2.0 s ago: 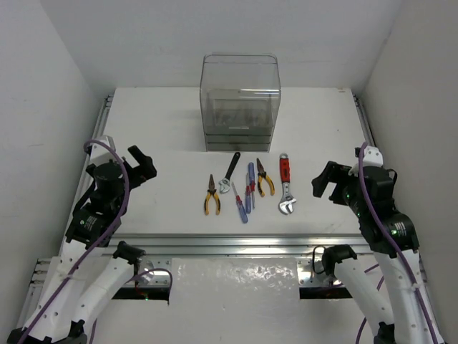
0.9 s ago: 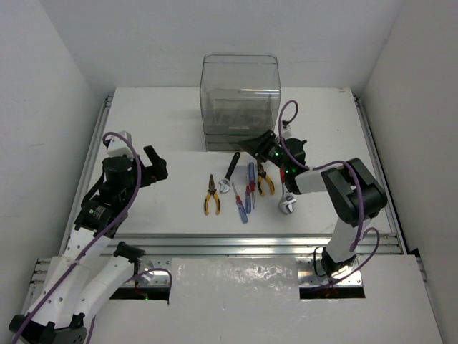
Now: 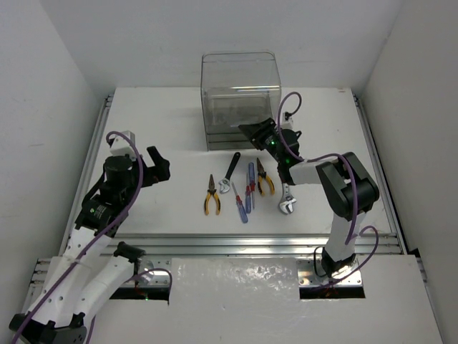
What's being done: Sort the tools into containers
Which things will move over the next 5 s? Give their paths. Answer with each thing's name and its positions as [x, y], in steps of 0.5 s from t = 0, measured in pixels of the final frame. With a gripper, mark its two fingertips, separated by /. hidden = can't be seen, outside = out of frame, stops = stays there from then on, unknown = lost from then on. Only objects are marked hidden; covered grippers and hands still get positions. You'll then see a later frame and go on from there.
clear hinged lid: [240, 90] [240, 90] [240, 89] [240, 88] [240, 88] [240, 85] [240, 82] [240, 80] [244, 76] [254, 70] [254, 57]
robot's left gripper: [142, 168]/[167, 162] [143, 168]/[169, 163] [146, 167]/[171, 162] [148, 166]/[173, 162] [158, 133]/[181, 125] [167, 85]/[174, 80] [189, 62]/[189, 62] [203, 69]/[203, 69] [212, 66]/[212, 66] [214, 57]/[214, 57] [213, 46]/[213, 46]
robot's right gripper: [240, 126]/[243, 130] [243, 126]/[245, 129] [243, 124]/[244, 124] [243, 125]/[243, 125] [245, 125]/[245, 125] [245, 120]/[245, 120] [245, 115]/[245, 115] [244, 110]/[244, 110] [241, 105]/[246, 108] [250, 102]/[259, 102] [262, 116]/[273, 115]

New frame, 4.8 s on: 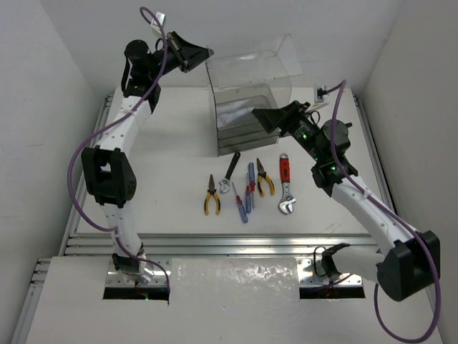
clear hinged lid: [254, 62] [253, 47] [249, 37] [243, 32] [239, 28] stops
robot's left gripper: [213, 51]/[213, 51] [213, 38]/[213, 38] [210, 32]/[210, 32] [206, 33]/[206, 33] [206, 31]/[206, 31] [207, 41]/[208, 35] [197, 57]/[204, 46] [164, 118]/[181, 112] [145, 152]/[169, 147] [144, 170]/[168, 164] [143, 168]/[167, 163]
robot's right gripper: [255, 110]/[265, 110] [275, 126]/[289, 124] [281, 137]/[297, 136] [282, 143]/[299, 142] [282, 145]/[300, 144] [279, 146]/[299, 145] [272, 152]/[297, 153] [277, 175]/[294, 175] [282, 192]/[291, 192] [285, 192]/[288, 192] [291, 199]/[295, 199]

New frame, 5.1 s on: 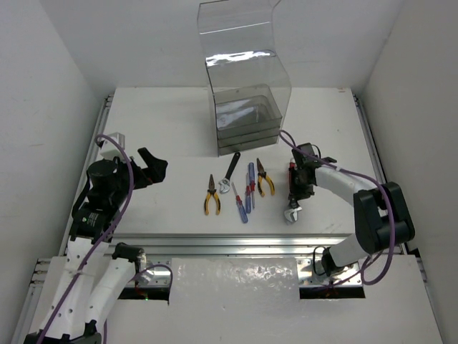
red-handled adjustable wrench: [293, 191] [292, 179] [272, 134] [254, 99] [246, 92] [243, 97] [243, 114] stops
robot's right gripper: [292, 198]/[295, 198] [289, 188]/[293, 189] [268, 146]/[271, 146] [250, 108]/[253, 110] [239, 99]/[242, 101] [233, 98]/[239, 102] [226, 78]/[246, 87] [213, 155]/[235, 155] [225, 170]/[239, 171] [226, 171]/[235, 172] [231, 172]/[233, 173]

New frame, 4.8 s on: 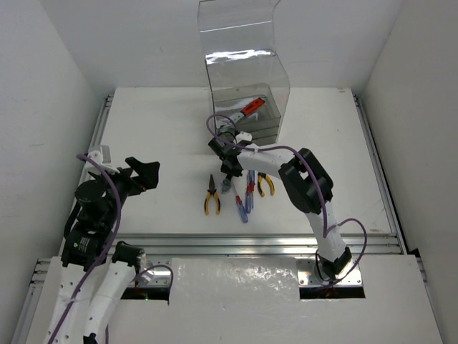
clear hinged lid: [238, 25] [238, 25] [238, 25] [238, 25] [238, 25] [238, 25] [238, 25] [238, 25] [238, 25] [239, 26] [253, 49]
black-handled adjustable wrench: [230, 173] [231, 174] [231, 177] [229, 182] [233, 172] [239, 142] [240, 113] [241, 108] [245, 112] stops
blue and red screwdriver: [240, 204] [240, 204] [240, 205] [241, 209] [243, 213] stops
robot's left gripper: [135, 168]/[158, 162] [135, 168]/[158, 163] [135, 169]/[158, 164] [134, 169]/[158, 164] [135, 170]/[158, 165] [135, 170]/[159, 165] [136, 170]/[159, 165] [146, 161]/[169, 154] [169, 65]/[169, 65] [202, 52]/[202, 52] [201, 34]/[201, 34]
robot's right gripper: [230, 172]/[233, 173] [228, 176]/[236, 178] [233, 178]/[233, 178] [228, 184]/[229, 184] [230, 179]/[231, 179] [237, 152]/[238, 152] [239, 102]/[240, 102] [231, 88]/[244, 100] [268, 137]/[269, 137] [276, 170]/[276, 170] [274, 182]/[274, 182]

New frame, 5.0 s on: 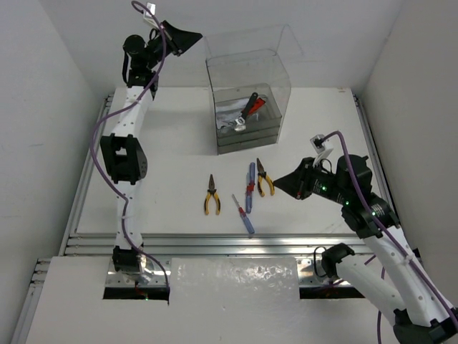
clear hinged lid: [253, 48] [249, 88] [249, 89] [248, 87] [246, 86] [244, 89] stops
clear plastic drawer: [247, 128] [247, 128] [247, 128] [247, 128] [246, 127] [243, 131] [243, 142] [244, 148] stops
blue and red screwdriver: [244, 215] [244, 215] [244, 215] [244, 215] [244, 215] [244, 215] [244, 215] [244, 215] [244, 215] [240, 215] [245, 185]
robot's left gripper: [201, 34]/[201, 34] [177, 57]/[188, 45] [140, 141]/[163, 136] [145, 169]/[169, 166] [144, 169]/[168, 166] [144, 168]/[168, 166] stops
robot's right gripper: [274, 182]/[274, 182] [272, 178]/[284, 178] [261, 137]/[268, 144] [256, 127]/[258, 132] [253, 130]/[253, 130] [249, 139]/[249, 139] [250, 154]/[251, 158] [233, 173]/[244, 175] [241, 217]/[251, 212] [241, 222]/[243, 221] [231, 181]/[233, 180]

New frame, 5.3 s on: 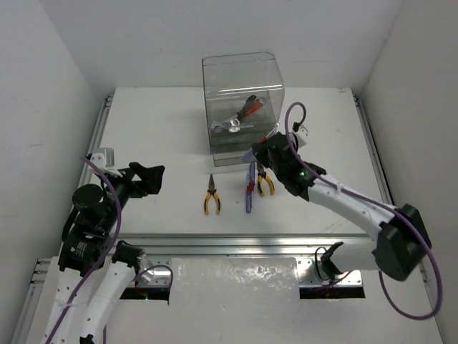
blue and red screwdriver: [259, 144] [246, 141] [243, 153] [243, 153] [243, 153] [243, 153] [243, 154] [243, 157] stops
blue and red screwdriver: [248, 194] [248, 194] [248, 194] [248, 194] [247, 194] [243, 193] [240, 195] [243, 191] [253, 155] [246, 156] [244, 158]
robot's right gripper: [255, 145]/[257, 147] [243, 123]/[250, 138] [232, 171]/[242, 172] [240, 199]/[250, 197] [243, 200]/[250, 198] [241, 198]/[245, 198] [237, 200]/[244, 199] [237, 202]/[238, 202] [249, 160]/[250, 161] [230, 128]/[242, 144] [237, 179]/[253, 182]

